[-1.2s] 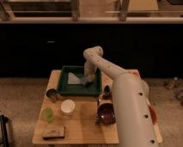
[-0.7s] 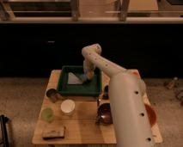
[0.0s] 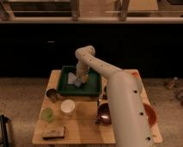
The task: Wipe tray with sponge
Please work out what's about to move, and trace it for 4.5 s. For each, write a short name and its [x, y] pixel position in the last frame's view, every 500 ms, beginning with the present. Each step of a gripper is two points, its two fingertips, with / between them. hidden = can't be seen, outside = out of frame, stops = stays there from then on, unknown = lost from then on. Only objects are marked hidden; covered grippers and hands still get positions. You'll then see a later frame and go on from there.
blue-gray sponge: [79, 83] [83, 84] [85, 81] [83, 80] [83, 84] [84, 86] [87, 83] [85, 82] [81, 84] [83, 86]
white triangular napkin: [74, 80] [74, 79] [73, 79] [70, 78] [70, 78] [69, 78] [69, 78] [69, 78] [70, 79] [70, 80]
robot's right gripper: [80, 79]/[80, 78] [85, 80]/[85, 80] [88, 78]/[87, 77] [84, 76]/[83, 75] [82, 82]/[81, 82] [87, 83]/[86, 83] [90, 80]/[89, 79] [86, 78]/[86, 77] [81, 81]/[81, 81] [87, 82]/[86, 82]

